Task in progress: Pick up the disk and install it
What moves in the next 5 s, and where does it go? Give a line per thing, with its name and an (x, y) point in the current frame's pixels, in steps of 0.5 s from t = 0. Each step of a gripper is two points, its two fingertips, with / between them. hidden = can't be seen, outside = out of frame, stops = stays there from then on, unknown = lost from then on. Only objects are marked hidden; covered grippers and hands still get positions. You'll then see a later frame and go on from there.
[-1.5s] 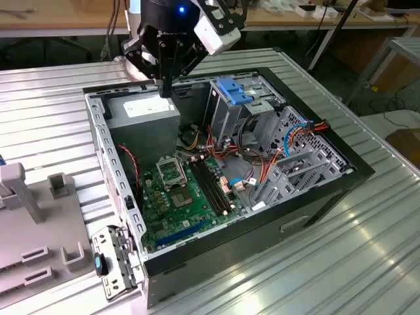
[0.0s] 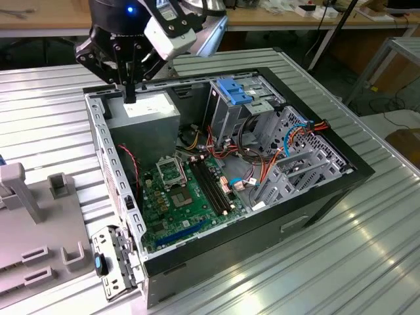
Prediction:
gripper: (135, 101)/(135, 101) (121, 103)/(121, 103) (105, 105)/(104, 105) (88, 108)/(87, 108) (76, 110)/(75, 110) (59, 113)/(58, 113) (44, 116)/(44, 116) (21, 120)/(21, 120) (0, 120)/outside outside outside

